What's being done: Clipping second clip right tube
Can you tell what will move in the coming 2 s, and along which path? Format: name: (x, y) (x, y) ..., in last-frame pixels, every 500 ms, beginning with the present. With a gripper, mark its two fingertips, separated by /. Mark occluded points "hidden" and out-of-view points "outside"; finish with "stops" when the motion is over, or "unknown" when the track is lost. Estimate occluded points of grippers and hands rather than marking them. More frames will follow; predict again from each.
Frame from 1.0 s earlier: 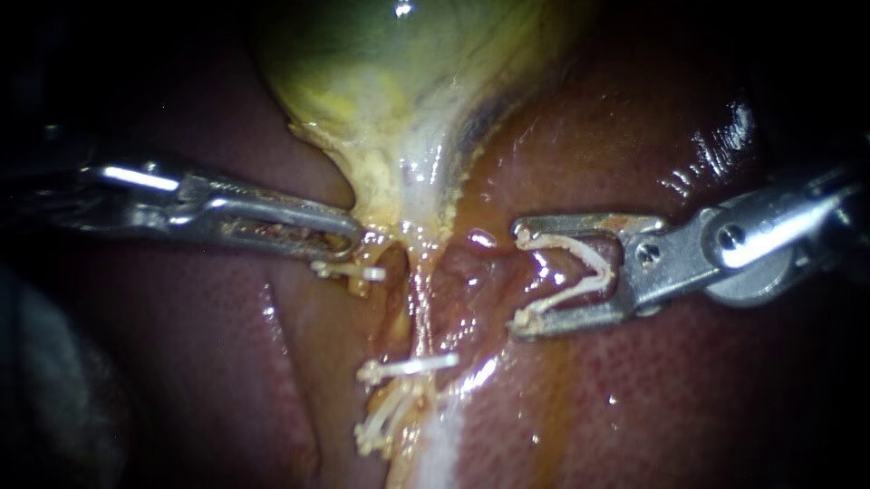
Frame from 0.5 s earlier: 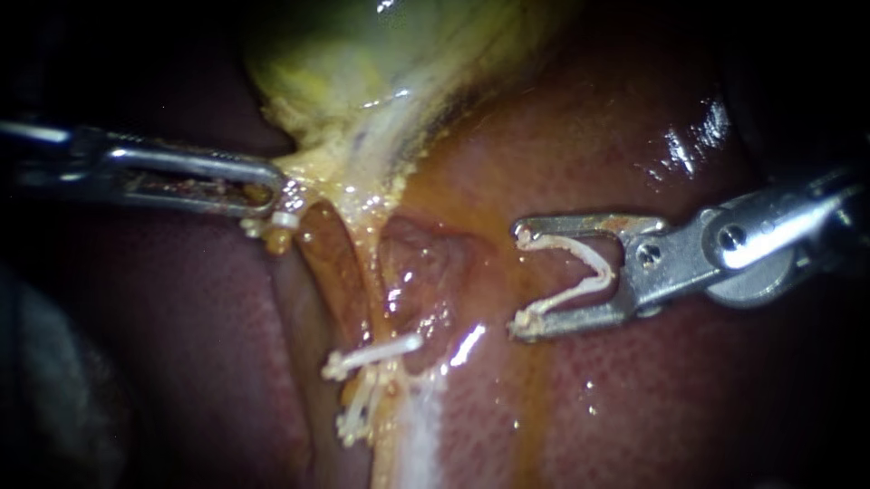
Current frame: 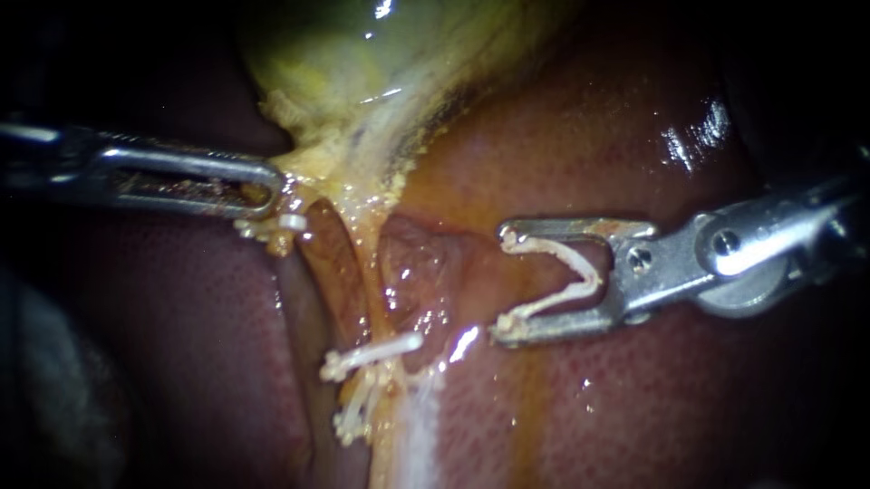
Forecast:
white surgical clip: (548, 281) (498, 306) (439, 322) (381, 338) (357, 366)
right gripper: (500, 228)/(492, 336) (453, 259)/(436, 361) (397, 278)/(380, 375) (342, 297)/(324, 390) (312, 327)/(300, 420)

